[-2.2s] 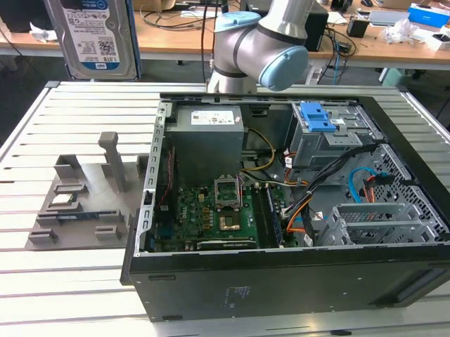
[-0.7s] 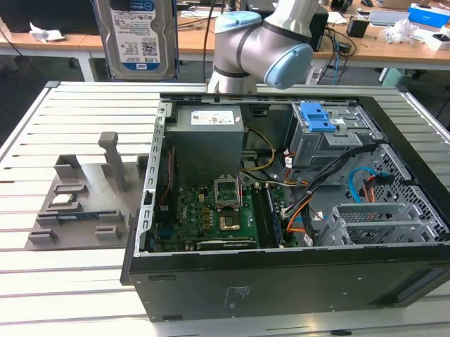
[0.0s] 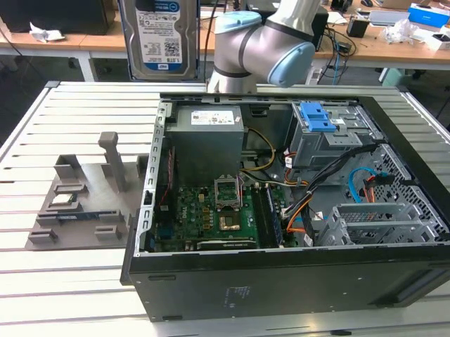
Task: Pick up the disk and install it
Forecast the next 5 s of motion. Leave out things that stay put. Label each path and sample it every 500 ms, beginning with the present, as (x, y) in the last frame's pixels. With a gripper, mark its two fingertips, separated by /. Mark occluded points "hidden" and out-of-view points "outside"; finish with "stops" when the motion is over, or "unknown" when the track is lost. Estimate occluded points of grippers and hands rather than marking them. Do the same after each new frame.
hard disk in blue caddy: (161, 26) (179, 26) (197, 27) (214, 27) (227, 30) (239, 32) (251, 35) (258, 39) (261, 43) (264, 48) (268, 56)
black two-finger gripper: (146, 11)/(148, 4) (166, 12)/(167, 5) (185, 12)/(186, 5) (204, 13)/(204, 6) (217, 15)/(217, 8) (231, 18)/(230, 10) (244, 20)/(243, 12) (251, 24)/(250, 16) (254, 29)/(252, 21) (256, 34)/(254, 25) (259, 42)/(257, 33)

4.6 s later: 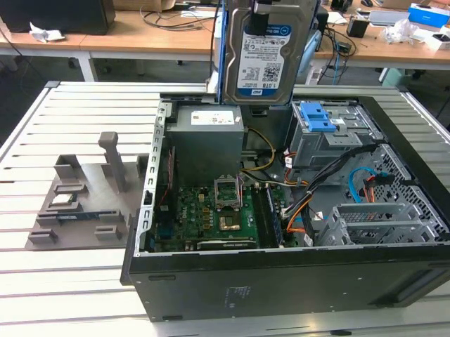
hard disk in blue caddy: (265, 49) (269, 57) (272, 66) (276, 74) (279, 82) (283, 90) (286, 97) (289, 103) (292, 108) (295, 114) (299, 122)
black two-finger gripper: (257, 35)/(255, 26) (260, 44)/(258, 34) (263, 53)/(261, 43) (267, 61)/(264, 51) (270, 70)/(267, 59) (273, 78)/(270, 67) (275, 86)/(273, 74) (278, 93)/(275, 80) (281, 99)/(278, 86) (283, 106)/(280, 92) (286, 115)/(283, 101)

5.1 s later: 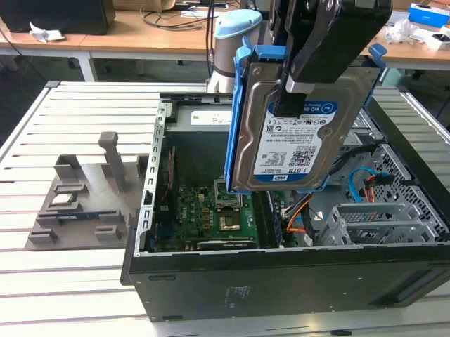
hard disk in blue caddy: (300, 124) (303, 131) (307, 137) (311, 140) (317, 142) (335, 141) (345, 140) (353, 140) (358, 141) (364, 141) (369, 141)
black two-finger gripper: (287, 117)/(283, 103) (290, 125)/(286, 111) (294, 132)/(290, 117) (299, 136)/(295, 121) (306, 139)/(301, 124) (326, 138)/(320, 123) (338, 138)/(332, 123) (346, 138)/(339, 123) (353, 138)/(345, 123) (359, 138)/(351, 123) (365, 138)/(357, 123)

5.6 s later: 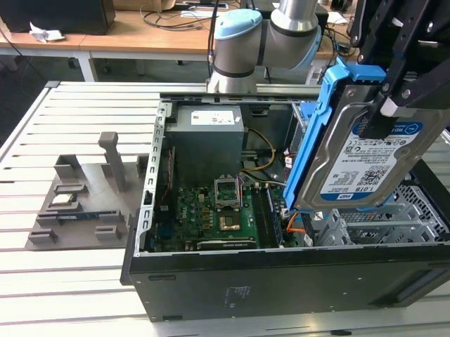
hard disk in blue caddy: (376, 141) (381, 141) (385, 141) (390, 141) (394, 142) (398, 143) (402, 144) (406, 146) (408, 145) stops
black two-finger gripper: (373, 138)/(364, 123) (378, 139)/(370, 123) (383, 139)/(375, 124) (388, 139)/(379, 124) (392, 140)/(383, 125) (397, 142)/(387, 126) (401, 143)/(391, 128) (405, 144)/(396, 129) (408, 144)/(398, 129) stops

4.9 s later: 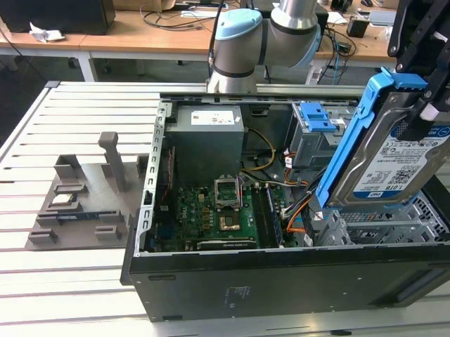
hard disk in blue caddy: (410, 143) (410, 145) (410, 147) (410, 149) (411, 151) (414, 151) (417, 151) (421, 151) (424, 152) (426, 155) (428, 158)
black two-finger gripper: (410, 140)/(400, 126) (410, 143)/(400, 128) (410, 145)/(400, 130) (410, 147)/(401, 133) (411, 150)/(401, 135) (414, 149)/(404, 135) (418, 149)/(408, 135) (421, 149)/(411, 135) (425, 149)/(415, 135) (428, 152)/(418, 139) (430, 155)/(420, 142)

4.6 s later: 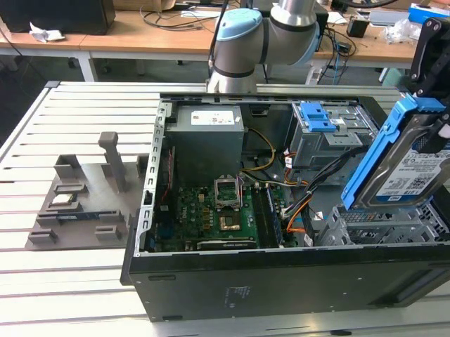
hard disk in blue caddy: (427, 156) (428, 159) (428, 160) (428, 160) (427, 162) (426, 164) (423, 166) (418, 172) (412, 178) (405, 185) (399, 191)
black two-finger gripper: (429, 153)/(419, 140) (430, 156)/(420, 142) (430, 157)/(420, 143) (430, 157)/(420, 143) (429, 159)/(419, 145) (428, 161)/(418, 147) (425, 163)/(416, 150) (419, 168)/(410, 155) (412, 174)/(404, 162) (406, 182)/(398, 169) (400, 189)/(392, 176)

